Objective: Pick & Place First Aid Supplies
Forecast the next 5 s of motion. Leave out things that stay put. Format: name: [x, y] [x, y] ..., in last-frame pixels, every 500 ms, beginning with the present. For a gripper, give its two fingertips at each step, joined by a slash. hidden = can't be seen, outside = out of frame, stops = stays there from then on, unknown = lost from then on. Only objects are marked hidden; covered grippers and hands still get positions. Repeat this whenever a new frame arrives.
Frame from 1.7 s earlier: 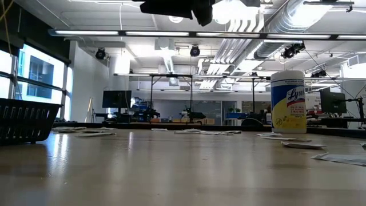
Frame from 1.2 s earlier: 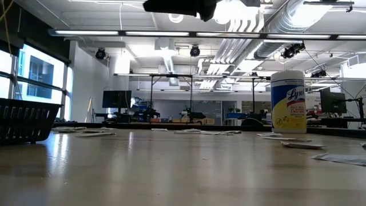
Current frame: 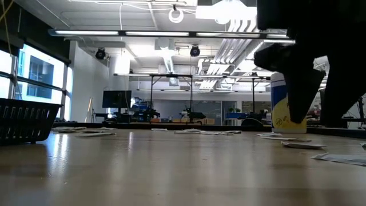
long white bandage packet: [350, 160] [334, 158] [313, 156] [278, 152] [278, 152] [278, 152] [278, 152] [262, 129] [218, 66] [179, 21] [154, 16]
robot's left gripper: outside outside [75, 38]/[65, 35] [125, 32]/[117, 25] [133, 73]/[128, 70] [127, 76]/[121, 72] [129, 74]/[123, 71] [141, 76]/[137, 74] [167, 28]/[155, 32] [178, 13]/[157, 18] [173, 26]/[172, 26]
robot's right gripper: [323, 127]/[297, 124] [317, 160]/[295, 152] [272, 152]/[270, 151] [230, 121]/[230, 121] [247, 128]/[242, 126] [311, 134]/[291, 133] [306, 167]/[293, 163] [285, 153]/[285, 153] [224, 48]/[223, 48] outside outside

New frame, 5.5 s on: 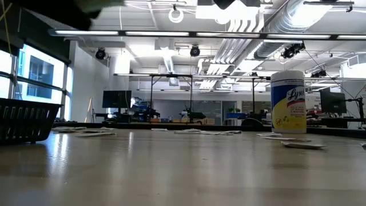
long white bandage packet: [98, 2] [3, 171] [3, 171] [3, 166] [6, 163] hidden hidden hidden hidden hidden hidden
robot's left gripper: [89, 29]/[89, 29] outside outside [33, 125]/outside [13, 156]/outside outside outside outside outside outside outside
robot's right gripper: outside outside outside outside/[178, 2] outside/[181, 7] outside/[181, 7] outside/[181, 7] outside/[182, 8] outside/[181, 8] outside/[182, 13] [279, 94]/[272, 95]

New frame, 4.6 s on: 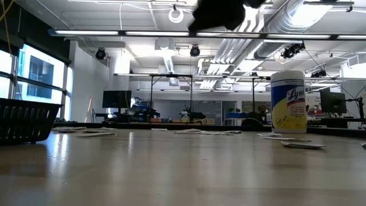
square antiseptic wipe packet: [303, 145] [303, 145] [303, 145] [303, 145] [303, 144] [303, 144] [290, 135] [236, 87] [206, 58] [158, 53] [84, 52]
robot's left gripper: outside outside [113, 33]/[113, 35] [121, 41]/[122, 42] [120, 42]/[121, 43] [121, 41]/[121, 43] [103, 65]/[102, 68] [153, 76]/[151, 78] [195, 68]/[188, 77] [197, 60]/[196, 60] [107, 52]/[107, 52]
robot's right gripper: [193, 17]/[190, 30] [283, 101]/[277, 101] [290, 131]/[289, 128] [292, 140]/[291, 138] [293, 145]/[292, 143] [293, 153]/[292, 151] [285, 143]/[285, 143] [227, 71]/[227, 71] [202, 32]/[202, 33] [196, 33]/[196, 33] [198, 18]/[192, 30]

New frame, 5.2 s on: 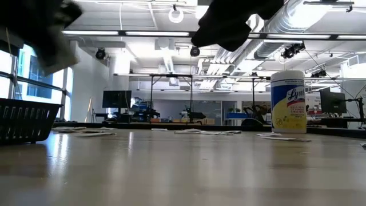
wrapped tan bandage strip: [286, 139] [286, 139] [286, 139] [286, 139] [286, 139] [286, 139] [286, 139] [286, 139] [273, 128] [251, 109] [229, 90]
robot's left gripper: [59, 53]/[58, 53] outside outside outside [82, 29]/[81, 29] [93, 64]/[92, 64] [100, 66]/[99, 66] [101, 65]/[100, 65] [105, 62]/[105, 62] [136, 79]/[133, 83] [182, 73]/[173, 84]
robot's right gripper: [201, 29]/[194, 43] [206, 41]/[199, 53] [206, 45]/[200, 56] [238, 60]/[235, 68] [283, 101]/[287, 99] [302, 136]/[305, 133] [294, 136]/[297, 134] [300, 139]/[303, 137] [302, 144]/[302, 144] [274, 128]/[275, 128] [259, 100]/[259, 100]

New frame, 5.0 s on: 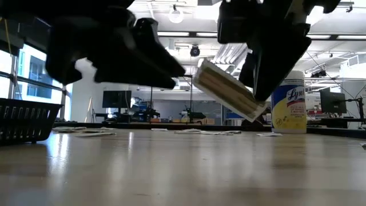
wrapped tan bandage strip: [229, 90] [212, 69] [201, 72] [53, 26] hidden hidden hidden hidden hidden hidden hidden
robot's left gripper: [182, 73]/[173, 84] [196, 59]/[188, 60] [189, 57]/[189, 57] outside outside outside outside outside outside outside outside
robot's right gripper: [259, 100]/[259, 100] [240, 83]/[240, 84] [232, 83]/[232, 84] [207, 51]/[204, 61] [185, 55]/[189, 59] [185, 56]/[188, 61] [185, 56]/[188, 61] [183, 60]/[187, 64] stops

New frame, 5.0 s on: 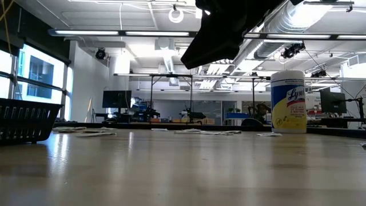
pale wrapped bandage: [224, 133] [224, 133] [224, 133] [224, 133] [224, 133] [226, 133] [235, 119] [222, 93] [210, 67] [200, 46] hidden
robot's left gripper: outside outside [28, 7]/outside [84, 22]/[81, 18] [87, 27]/[85, 24] [101, 29]/[98, 29] [144, 36]/[146, 35] [189, 56]/[190, 59] [206, 54]/[206, 54] [198, 46]/[198, 46] outside
robot's right gripper: [182, 62]/[186, 66] [182, 62]/[186, 67] [210, 111]/[215, 109] [226, 129]/[224, 127] [230, 136]/[228, 134] [232, 135]/[232, 135] [248, 115]/[248, 115] [232, 45]/[232, 45] [224, 13]/[224, 13] outside outside

